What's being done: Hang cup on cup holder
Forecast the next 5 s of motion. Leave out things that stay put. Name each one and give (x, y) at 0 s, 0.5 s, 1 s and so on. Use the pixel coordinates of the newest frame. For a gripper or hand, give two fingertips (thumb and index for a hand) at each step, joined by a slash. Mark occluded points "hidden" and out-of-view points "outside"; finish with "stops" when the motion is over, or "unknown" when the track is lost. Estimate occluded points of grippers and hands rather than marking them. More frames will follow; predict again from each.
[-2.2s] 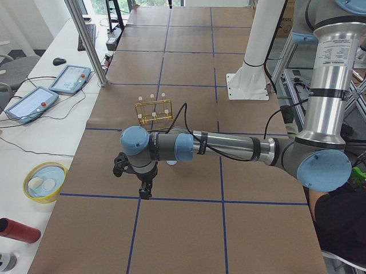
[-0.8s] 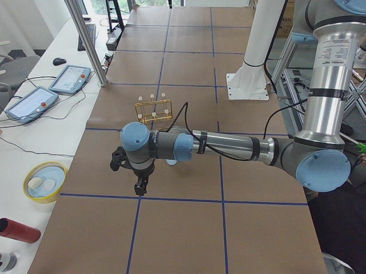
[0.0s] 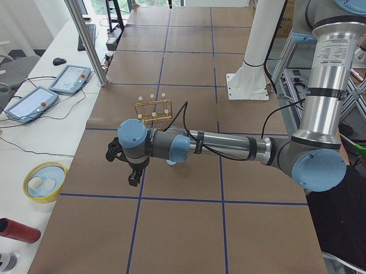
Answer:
person's hand: outside outside outside (359, 158)/(357, 166) (358, 160)/(358, 168) (357, 161)/(358, 170) outside outside (360, 167)/(361, 173) stops
robot's left gripper: (137, 181)/(146, 162) (127, 168)/(136, 149) (125, 148)/(134, 131) (129, 127)/(137, 112) (136, 124)/(143, 109) (151, 130)/(155, 114) (157, 138)/(159, 122) (161, 147)/(162, 130) (167, 154)/(167, 138) (171, 158)/(172, 142) (173, 160)/(174, 146)

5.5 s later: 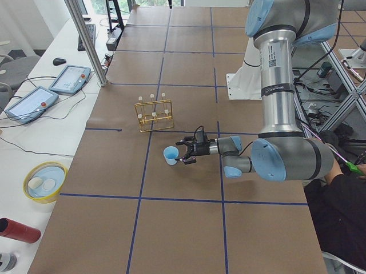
light blue cup: (171, 155) (171, 155) (171, 155) (171, 155) (170, 155) (167, 155) (167, 154) (168, 153) (169, 150) (169, 143) (166, 132)
robot's left gripper: (175, 159)/(175, 145) (175, 159)/(176, 145) (175, 161)/(176, 147) (173, 161)/(174, 147) (165, 163)/(165, 148) (163, 162)/(162, 148) (165, 164)/(165, 150) (166, 163)/(166, 150) (166, 159)/(166, 149) (164, 152)/(165, 142) (158, 136)/(161, 128)

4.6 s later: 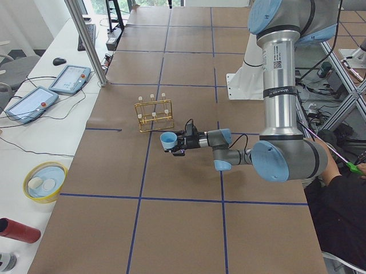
light blue cup: (169, 142) (165, 131) (162, 120) (160, 114) (160, 112) (163, 112) stops
robot's left gripper: (164, 150)/(165, 140) (157, 134)/(159, 127) (153, 124)/(156, 122) (152, 115)/(154, 121) (153, 108)/(153, 121) (157, 106)/(157, 120) (161, 104)/(161, 118) stops

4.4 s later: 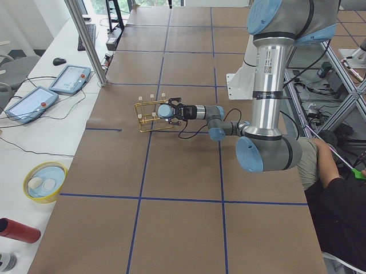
person's hand: (361, 171)/(364, 179) (360, 166)/(363, 173) (359, 160)/(362, 168) outside outside outside outside outside (359, 156)/(355, 164) stops
robot's left gripper: (160, 105)/(160, 117) (160, 104)/(160, 116) (159, 104)/(159, 116) (159, 105)/(159, 117) (159, 104)/(159, 116) (160, 102)/(159, 117) (160, 101)/(160, 117) (160, 96)/(160, 113) (161, 98)/(161, 115) (160, 106)/(161, 119) (160, 113)/(164, 118)

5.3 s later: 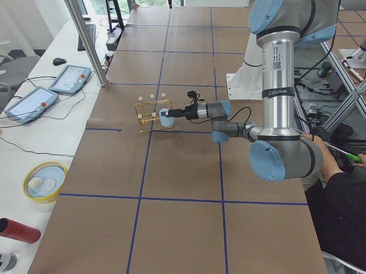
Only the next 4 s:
person's hand: (359, 155)/(353, 164) (360, 155)/(355, 164) (361, 154)/(356, 164) outside outside outside outside (360, 154)/(363, 162) outside
robot's left gripper: (161, 115)/(165, 116) (165, 116)/(172, 111) (166, 115)/(176, 107) (155, 124)/(167, 115) (148, 152)/(158, 139) (153, 173)/(160, 156) (152, 186)/(160, 167) (142, 190)/(151, 171) (143, 198)/(152, 178)

